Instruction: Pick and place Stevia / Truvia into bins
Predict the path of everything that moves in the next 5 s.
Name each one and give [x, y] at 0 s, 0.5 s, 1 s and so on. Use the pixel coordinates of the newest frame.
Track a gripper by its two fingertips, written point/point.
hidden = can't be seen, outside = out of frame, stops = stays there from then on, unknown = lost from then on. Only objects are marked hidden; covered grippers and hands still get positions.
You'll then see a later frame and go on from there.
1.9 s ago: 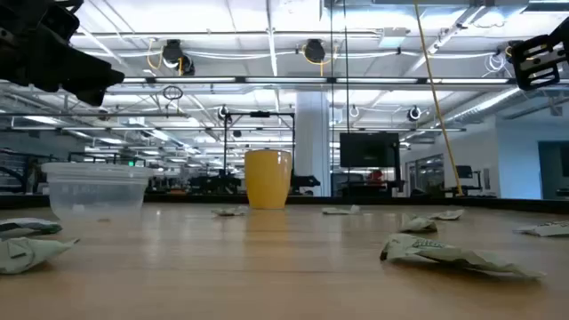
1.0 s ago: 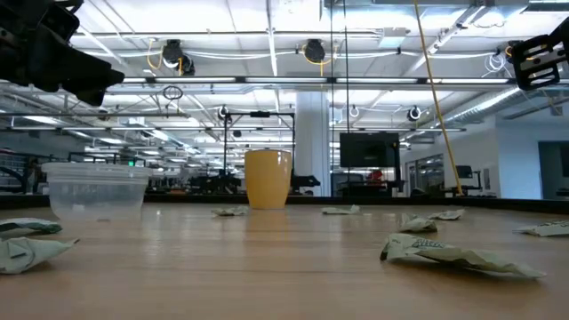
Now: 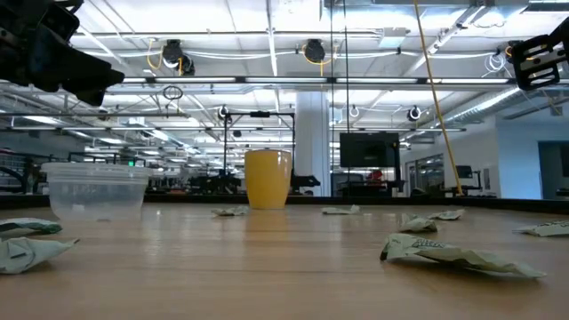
green and white sweetener packet: [27, 228] [27, 228] [27, 228] [27, 228] [27, 228] [27, 228] [27, 228] [27, 228] [27, 228] [27, 228] [17, 214]
robot's left gripper: [121, 77]/[108, 69] [121, 77]/[108, 69] [121, 77]/[108, 69] [121, 77]/[108, 69] [121, 74]/[109, 66] [128, 40]/[117, 28] [138, 37]/[135, 27] [146, 52]/[143, 44] [66, 95]/[39, 76] outside [7, 251]/outside

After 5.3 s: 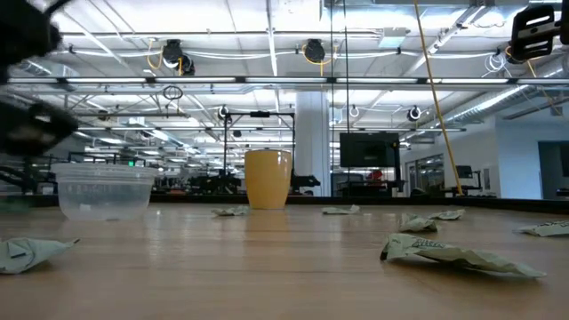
green and white sweetener packet: [12, 205] [68, 142] [89, 179] [98, 190] [103, 199] [108, 209] stops
pale green sweetener packet: [447, 215] [447, 215] [447, 215] [447, 215] [447, 215] [447, 215] [447, 215] [447, 215] [428, 198] [333, 120] [238, 41]
robot's left gripper: outside [81, 135]/[81, 135] [97, 170]/[94, 170] [109, 209]/[106, 210] [124, 198]/[116, 200] [140, 159]/[125, 157] [180, 112]/[170, 105] [196, 102]/[186, 94] [197, 101]/[188, 93] [182, 79]/[175, 73] [146, 7]/outside
robot's right gripper: outside outside outside outside [483, 4]/[469, 17] [423, 1]/[416, 13] [416, 112]/[423, 117] [444, 185]/[451, 183] [455, 215]/[461, 213] [397, 161]/[397, 161] [236, 46]/[237, 47]

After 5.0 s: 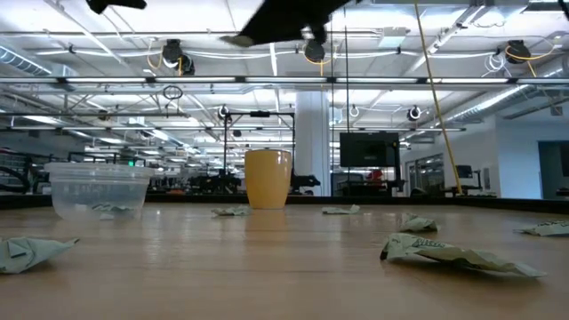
pale green sweetener packet: [238, 41] [188, 95] [137, 150] [118, 180] [116, 199] stops
robot's left gripper: [146, 7]/outside [137, 0]/outside [145, 8]/outside [147, 11]/outside [152, 18]/[149, 6] [211, 102]/[213, 99] [238, 190]/[246, 193] [236, 210]/[246, 215] [240, 182]/[240, 182] [231, 175]/[232, 175] [225, 212]/[230, 217]
robot's right gripper: [236, 46]/[237, 47] [150, 109]/[151, 109] [139, 160]/[139, 161] [128, 152]/[137, 152] [200, 2]/[204, 11] outside [344, 19]/[342, 33] [350, 10]/[348, 23] stops

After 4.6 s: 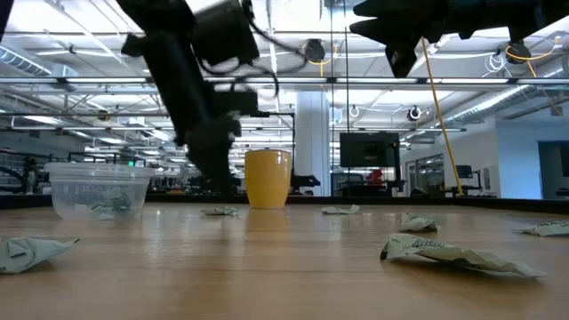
pale green sweetener packet: [220, 212] [231, 209] [197, 136] [91, 121] [94, 155] [97, 182] [99, 198] [100, 204] stops
pale green sweetener packet: [340, 211] [340, 211] [340, 211] [340, 211] [340, 211] [340, 211] [340, 211] [340, 211] [342, 210] [324, 180] [294, 132]
robot's left gripper: [225, 192]/[228, 195] [226, 212]/[227, 214] [199, 137]/[199, 137] [101, 127]/[101, 127] [97, 178]/[96, 178] [109, 180]/[108, 180] [128, 172]/[127, 171] [133, 167]/[132, 165] [141, 160]/[140, 157] [143, 158]/[143, 155] [211, 91]/[210, 84]
robot's right gripper: [350, 8]/[347, 22] [350, 8]/[347, 22] [350, 11]/[348, 25] [358, 38]/[355, 49] [351, 77]/[351, 84] [348, 110]/[348, 115] [346, 147]/[346, 149] [352, 194]/[359, 193] [352, 201]/[357, 201] [350, 196]/[351, 196] [302, 121]/[302, 121]

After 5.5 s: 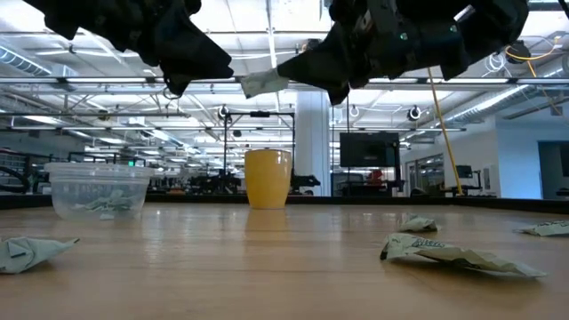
pale green sweetener packet: [264, 83] [263, 81] [263, 84] [264, 87] [201, 110] [119, 155] [100, 188] [98, 198] stops
pale green sweetener packet: [418, 224] [418, 224] [418, 224] [418, 224] [418, 224] [418, 224] [418, 224] [418, 224] [418, 224] [413, 198] [408, 173]
robot's left gripper: [231, 72]/[228, 61] [253, 86]/[250, 67] [265, 100]/[263, 85] [264, 89]/[264, 88] [215, 115]/[215, 114] [97, 160]/[96, 160] [99, 173]/[96, 171] [129, 132]/[123, 124] [146, 105]/[140, 95] [150, 105]/[145, 96] [150, 105]/[145, 96]
robot's right gripper: [278, 70]/[278, 70] [277, 69]/[277, 69] [277, 69]/[277, 69] [278, 74]/[278, 75] [281, 84]/[282, 92] [285, 96]/[286, 104] [292, 107]/[292, 114] [355, 149]/[342, 154] [413, 203]/[404, 203] [427, 209]/[419, 210] [424, 207]/[424, 207]

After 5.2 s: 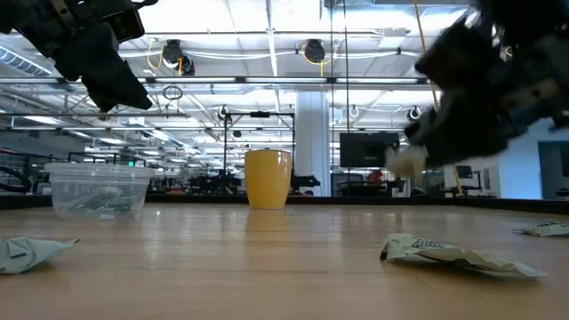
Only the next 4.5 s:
pale green sweetener packet: [406, 163] [305, 90] [247, 132] [242, 121] [237, 112] [230, 97] [225, 90] [223, 94] [176, 118] [116, 146]
robot's left gripper: [150, 105]/[145, 95] [173, 75]/[169, 61] [196, 92]/[193, 80] [218, 132]/[216, 115] [231, 115]/[230, 87] [232, 113]/[230, 86] [233, 110]/[232, 89] [233, 100]/[233, 99] [227, 100]/[227, 100] [118, 153]/[118, 153]
robot's right gripper: [393, 158]/[393, 158] [299, 87]/[299, 87] [250, 121]/[250, 121] [246, 111]/[246, 111] [240, 98]/[240, 98] [236, 87]/[236, 87] [232, 76]/[232, 76] [233, 79]/[233, 79] [234, 92]/[238, 86] [235, 97]/[240, 87]

